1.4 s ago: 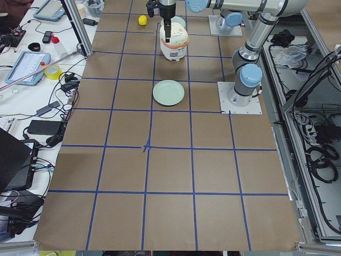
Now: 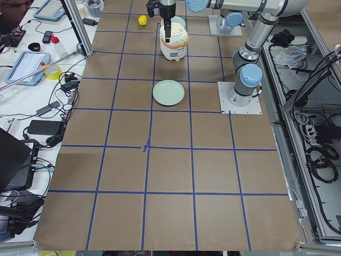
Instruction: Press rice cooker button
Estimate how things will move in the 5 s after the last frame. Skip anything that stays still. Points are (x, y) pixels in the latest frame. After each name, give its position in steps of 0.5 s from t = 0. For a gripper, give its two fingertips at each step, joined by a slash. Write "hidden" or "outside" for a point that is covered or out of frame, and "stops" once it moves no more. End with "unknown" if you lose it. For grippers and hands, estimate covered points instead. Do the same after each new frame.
right gripper: (167, 20)/(167, 19) (167, 20)/(167, 19) (167, 21)/(167, 20) (167, 22)/(167, 21) (168, 24)/(168, 23) (168, 26)/(168, 25) (168, 28)/(168, 27) (168, 30)/(168, 29) (168, 32)/(168, 31) (168, 33)/(168, 32) (168, 30)/(168, 29)

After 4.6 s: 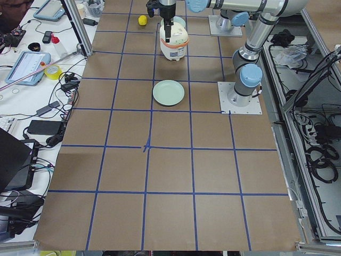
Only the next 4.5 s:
white rice cooker lid: (175, 34) (177, 29) (179, 26) (180, 25) stops
right gripper: (168, 34)/(168, 33) (168, 30)/(168, 28) (168, 26)/(168, 25) (167, 24)/(167, 23) (167, 22)/(167, 21) stops

